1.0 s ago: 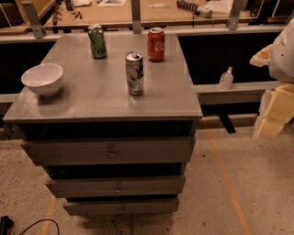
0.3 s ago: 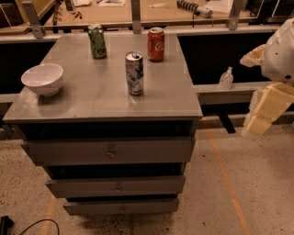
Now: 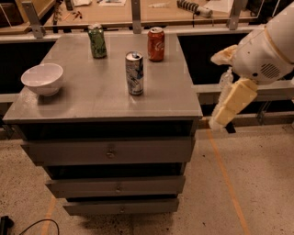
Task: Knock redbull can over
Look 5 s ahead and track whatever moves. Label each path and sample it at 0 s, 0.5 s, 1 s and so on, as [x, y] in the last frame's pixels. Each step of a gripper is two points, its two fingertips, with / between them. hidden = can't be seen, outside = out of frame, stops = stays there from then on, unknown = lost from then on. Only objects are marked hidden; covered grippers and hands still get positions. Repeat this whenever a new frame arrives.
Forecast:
silver and blue Red Bull can: [135, 73] [135, 73] [135, 73] [135, 73] [135, 73] [135, 73] [133, 70] [131, 65] [124, 51] [122, 54] [124, 65]
robot gripper: [214, 125]/[213, 59] [176, 109]/[184, 54] [163, 104]/[174, 52] [151, 99]/[166, 55] [139, 91]/[156, 57] [135, 87]/[153, 55] [131, 80]/[146, 54] [127, 72]/[137, 55] [121, 58]/[127, 45] [121, 61]/[124, 48] [126, 73]/[125, 59]

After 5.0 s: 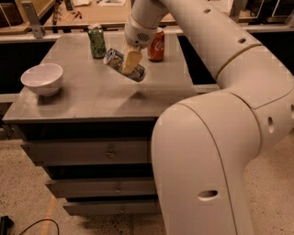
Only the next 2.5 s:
silver and blue Red Bull can: [124, 65] [128, 79] [126, 90] stops
robot gripper: [126, 73]/[125, 59] [130, 86]/[127, 72] [129, 96]/[125, 82] [132, 105]/[122, 72] [138, 95]/[131, 55] [143, 84]/[138, 40]

